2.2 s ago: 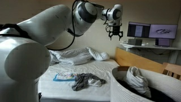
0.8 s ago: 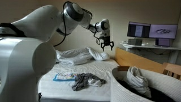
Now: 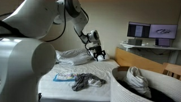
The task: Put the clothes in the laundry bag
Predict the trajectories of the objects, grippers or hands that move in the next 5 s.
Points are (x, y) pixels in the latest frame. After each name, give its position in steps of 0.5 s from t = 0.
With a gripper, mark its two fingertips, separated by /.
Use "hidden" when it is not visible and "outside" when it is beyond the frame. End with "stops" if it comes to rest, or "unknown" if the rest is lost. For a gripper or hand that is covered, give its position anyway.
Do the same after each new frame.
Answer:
gripper: (98, 61)/(104, 59) (94, 67)/(100, 65) (96, 69)/(102, 66) (81, 74)/(87, 72) (72, 73)/(78, 71) (77, 73)/(83, 70) (77, 73)/(83, 70) (80, 75)/(85, 71) (80, 79)/(85, 74) (82, 81)/(86, 77) (84, 81)/(86, 78)

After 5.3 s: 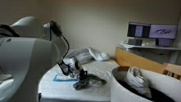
grey garment: (87, 81) (91, 80) (94, 76) (98, 71) (102, 64) (105, 59) (107, 55) (115, 52) (124, 48) (132, 44) (132, 46)
gripper: (85, 80)/(87, 79) (90, 79)/(91, 77) (93, 72)/(95, 71) (97, 66)/(98, 65) (101, 59)/(102, 58) (105, 52)/(107, 51) (107, 50)/(108, 49) (112, 47)/(114, 46) (124, 41)/(125, 39) (131, 36)/(133, 34) (130, 38)/(132, 36)

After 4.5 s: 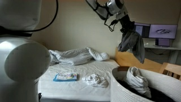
grey garment: (132, 44) (131, 46) (140, 47) (147, 44) (157, 40) (161, 40) (148, 65) (140, 83) (141, 84) stops
gripper: (131, 36)/(133, 34) (130, 38)/(132, 36) (139, 37)/(142, 35) (145, 32)/(148, 30) (157, 24)/(162, 21) (158, 25)/(162, 22) (152, 29)/(158, 25) (129, 36)/(141, 28) (113, 43)/(124, 37) (104, 52)/(113, 48) (99, 55)/(107, 52)

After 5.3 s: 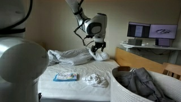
gripper: (95, 55)/(102, 52) (87, 63)/(93, 60) (87, 70)/(93, 67) (83, 71)/(90, 67) (85, 74)/(91, 70) (86, 76)/(92, 72) (87, 77)/(93, 73) (89, 78)/(94, 74) (91, 80)/(96, 75) (92, 81)/(95, 77) (93, 81)/(94, 79)

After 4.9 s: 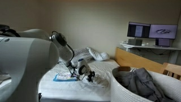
white garment: (96, 81) (97, 81) (100, 79) (100, 72) (105, 61) (110, 50) (112, 46) (118, 43) (130, 36) (138, 34) (138, 36)
gripper: (93, 81)/(95, 79) (94, 81)/(95, 80) (99, 75)/(100, 74) (100, 64)/(101, 63) (107, 51)/(108, 51) (111, 41)/(113, 40) (112, 38)/(114, 38) (116, 36)/(118, 35) (133, 27)/(135, 26) (137, 24)/(140, 23) (139, 25)/(141, 23)

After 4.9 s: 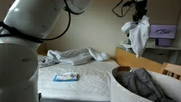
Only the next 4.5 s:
white garment: (138, 35) (139, 38) (141, 41) (149, 46) (157, 52) (157, 62) (148, 84) stops
gripper: (138, 25)/(140, 24) (138, 27)/(140, 27) (137, 29)/(139, 29) (147, 33)/(148, 33) (154, 39)/(155, 40) (157, 43)/(157, 43) (156, 40)/(156, 42) (142, 36)/(145, 36) (130, 35)/(132, 35) (120, 38)/(120, 37)

